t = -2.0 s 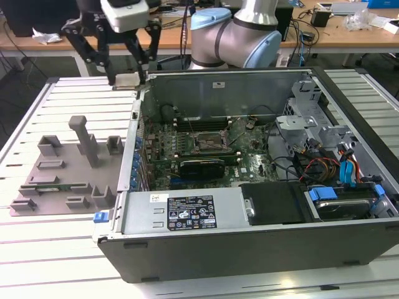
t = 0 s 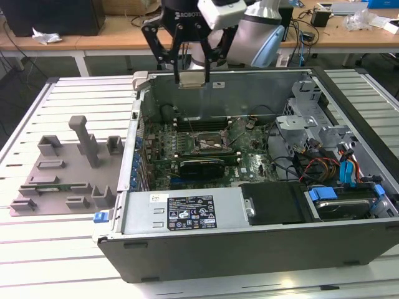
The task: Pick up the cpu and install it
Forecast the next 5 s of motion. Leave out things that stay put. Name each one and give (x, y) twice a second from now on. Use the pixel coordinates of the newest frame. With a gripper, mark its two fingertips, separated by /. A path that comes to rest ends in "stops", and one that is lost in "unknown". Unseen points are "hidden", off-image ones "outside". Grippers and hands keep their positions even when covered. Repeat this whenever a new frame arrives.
silver CPU chip: (192, 79) (197, 81) (202, 83) (206, 85) (208, 90) (211, 97) (213, 103) (212, 106) (212, 110) (212, 113) (211, 115)
gripper: (207, 81)/(181, 82) (218, 81)/(192, 81) (219, 81)/(193, 81) (220, 86)/(195, 86) (222, 92)/(198, 93) (224, 98)/(200, 98) (226, 104)/(202, 104) (226, 109)/(203, 109) (225, 113)/(202, 113) (224, 115)/(202, 115) (223, 116)/(202, 116)

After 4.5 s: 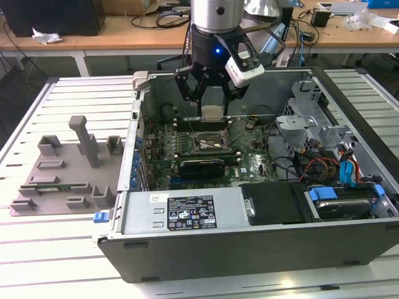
silver CPU chip: (212, 113) (211, 115) (211, 117) (211, 119) (210, 121) stops
gripper: (224, 115)/(202, 115) (223, 116)/(202, 116) (222, 117)/(201, 117) (221, 116)/(201, 117) (220, 120)/(201, 121) (220, 123)/(200, 124) stops

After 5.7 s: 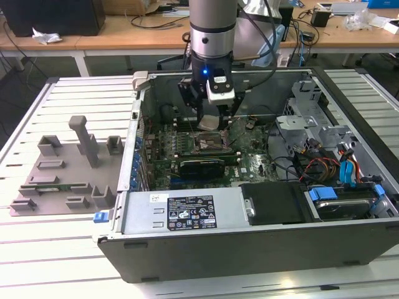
gripper: (221, 126)/(202, 122) (221, 127)/(203, 121) (221, 128)/(204, 121) (220, 129)/(205, 121) (220, 130)/(206, 120) (219, 131)/(207, 120) (218, 131)/(208, 120) (218, 132)/(209, 120) (216, 133)/(210, 121) (215, 134)/(211, 121) (214, 136)/(212, 123)

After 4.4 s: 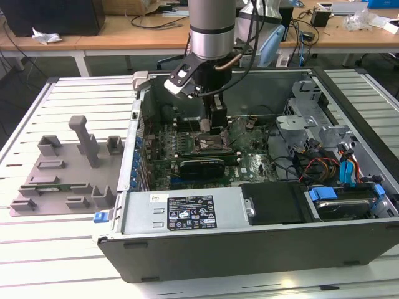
silver CPU chip: (209, 125) (209, 126) (209, 127) (210, 129) (210, 130) (211, 132) (211, 133) (212, 135) (212, 136) stops
gripper: (215, 134)/(211, 121) (214, 136)/(212, 123) (214, 137)/(212, 124) (214, 138)/(212, 125) (214, 138)/(211, 126) (214, 140)/(211, 127) (215, 140)/(213, 127) (215, 143)/(213, 130) (215, 145)/(212, 132) stops

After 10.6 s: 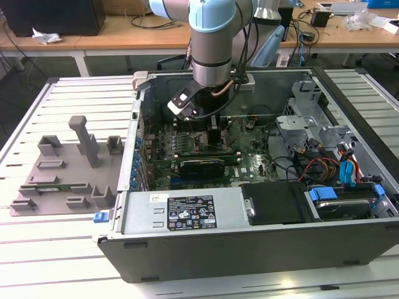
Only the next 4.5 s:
gripper: (213, 149)/(211, 134) (213, 148)/(211, 136) (213, 148)/(211, 136) (213, 148)/(211, 136) (213, 148)/(211, 136) (213, 148)/(211, 134) (213, 145)/(211, 131) (212, 136)/(212, 136) stops

